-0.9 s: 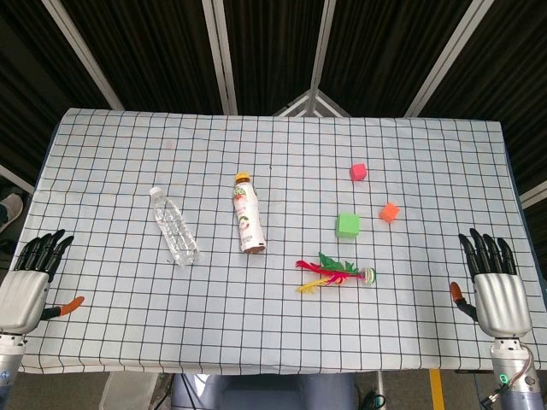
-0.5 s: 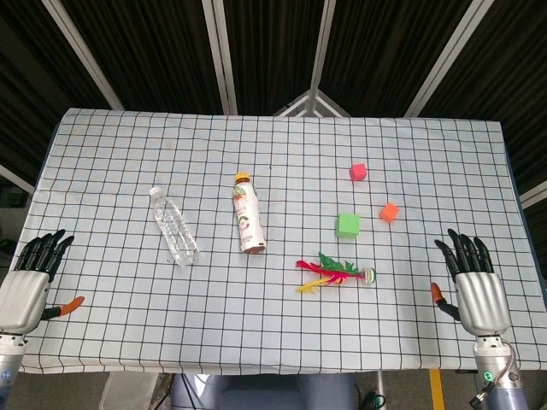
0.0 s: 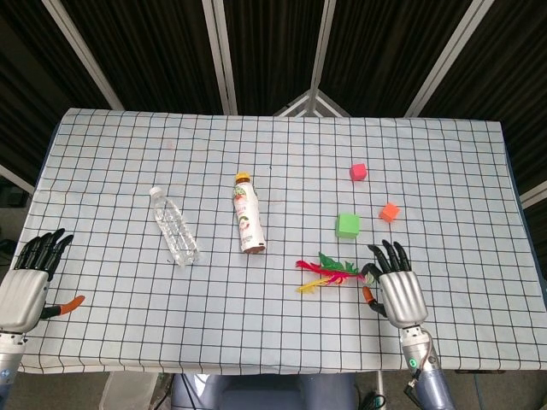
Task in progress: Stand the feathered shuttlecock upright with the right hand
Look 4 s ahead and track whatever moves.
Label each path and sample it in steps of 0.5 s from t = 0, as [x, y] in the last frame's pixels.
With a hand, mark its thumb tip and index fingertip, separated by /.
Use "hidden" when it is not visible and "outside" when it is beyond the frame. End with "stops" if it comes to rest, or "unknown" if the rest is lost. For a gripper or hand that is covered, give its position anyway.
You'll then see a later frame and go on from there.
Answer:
feathered shuttlecock: [337, 273] [337, 273] [337, 273] [337, 273] [337, 274] [336, 277] [349, 273] [363, 273] [364, 273]
right robot hand: [365, 288]/[362, 274] [346, 287]/[344, 274] [333, 286]/[333, 277] [330, 285]/[332, 279] [330, 283]/[330, 278] [334, 278]/[334, 274] [355, 272]/[355, 268] [370, 276]/[374, 237] [417, 282]/[420, 234]

